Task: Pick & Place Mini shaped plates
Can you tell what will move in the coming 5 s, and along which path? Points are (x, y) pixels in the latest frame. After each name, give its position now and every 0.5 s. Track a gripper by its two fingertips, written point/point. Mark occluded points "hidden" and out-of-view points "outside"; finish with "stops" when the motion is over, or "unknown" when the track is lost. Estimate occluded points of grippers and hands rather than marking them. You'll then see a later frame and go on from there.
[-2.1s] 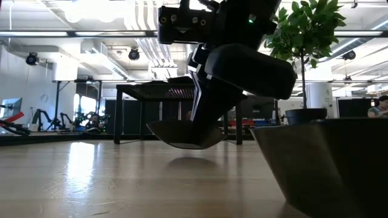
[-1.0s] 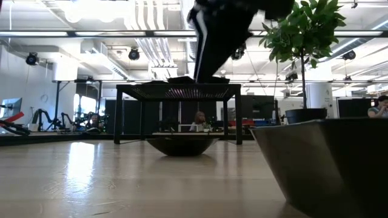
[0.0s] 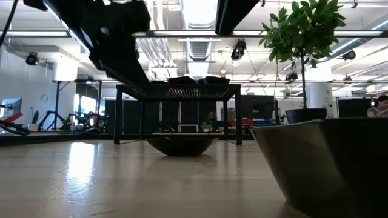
round black mini plate: (182, 146) (182, 146) (182, 146) (182, 146) (182, 146) (178, 135) (169, 98) (158, 44) (167, 30) (162, 62) (156, 78)
robot's left gripper: (148, 90)/(149, 88) (157, 117)/(159, 116) (168, 126)/(172, 125) (172, 138)/(176, 136) (172, 142)/(175, 141) (174, 137)/(174, 137) (169, 96)/(169, 96) (154, 48)/(154, 48) (164, 35)/(164, 35) (160, 63)/(160, 63) (151, 76)/(151, 76)
robot's right gripper: (224, 34)/(220, 34) (226, 35)/(222, 34) (226, 35)/(223, 35) (225, 37)/(222, 36) (225, 37)/(222, 36) (225, 37)/(222, 36) (226, 8)/(224, 10) outside outside outside outside

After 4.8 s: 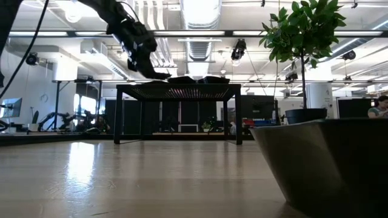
round black mini plate: (157, 76) (155, 81) stops
hexagonal black mini plate: (348, 167) (348, 167) (348, 167) (348, 167) (348, 167) (348, 167) (348, 167) (348, 167) (348, 167) (348, 167) (354, 142)
robot's left gripper: (155, 73)/(155, 73) (152, 76)/(152, 76) (155, 81)/(155, 81) (151, 84)/(152, 83) (151, 76)/(152, 75) (150, 36)/(151, 34) outside outside outside outside outside
robot's right gripper: outside outside outside outside outside outside outside outside (327, 81)/(316, 84) (334, 99)/(320, 104) (352, 149)/(334, 150)

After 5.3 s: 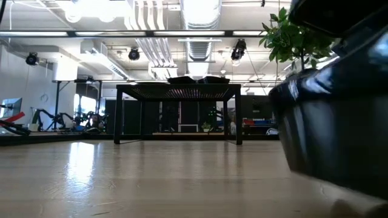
hexagonal black mini plate: (358, 127) (329, 98) (250, 12) (213, 19) (209, 47) (209, 69) (210, 70) (207, 73) (207, 74) (208, 77) (209, 78)
robot's right gripper: (351, 184)/(333, 181) (294, 112)/(294, 112) (233, 15)/(233, 15) (214, 25)/(214, 25) (220, 59)/(220, 59) (219, 74)/(219, 74) (219, 74)/(219, 74) (216, 78)/(216, 78) (216, 78)/(216, 79) (216, 78)/(216, 79) (215, 74)/(219, 76)

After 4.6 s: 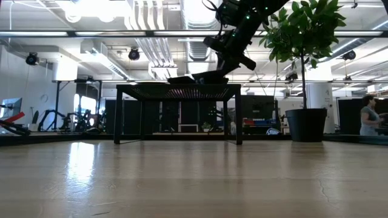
robot's right gripper: (216, 78)/(217, 79) (215, 71)/(219, 73) (224, 53)/(226, 54) (254, 37)/(255, 39) (317, 37)/(316, 41) outside outside outside outside outside outside

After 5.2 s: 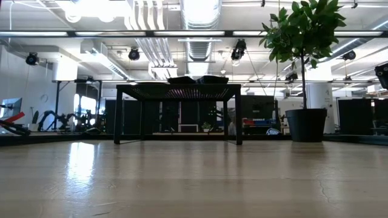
square black mini plate: hidden hidden hidden (287, 56) (227, 40) (201, 30) (196, 33) (187, 44) (180, 55) (182, 63) (184, 70)
robot's right gripper: outside outside outside (280, 45)/(280, 45) (226, 36)/(226, 36) (206, 30)/(206, 30) (203, 33)/(203, 33) (197, 47)/(197, 47) (190, 58)/(190, 58) (192, 71)/(192, 71) (192, 72)/(192, 72)

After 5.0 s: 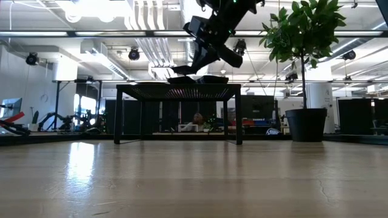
square black mini plate: (184, 70) (181, 68) (182, 71) (182, 75) (181, 79) stops
robot's right gripper: (192, 72)/(192, 72) (189, 70)/(189, 70) (190, 73)/(190, 73) (192, 78)/(192, 78) (191, 77)/(187, 73) (193, 60)/(191, 58) outside outside outside outside outside

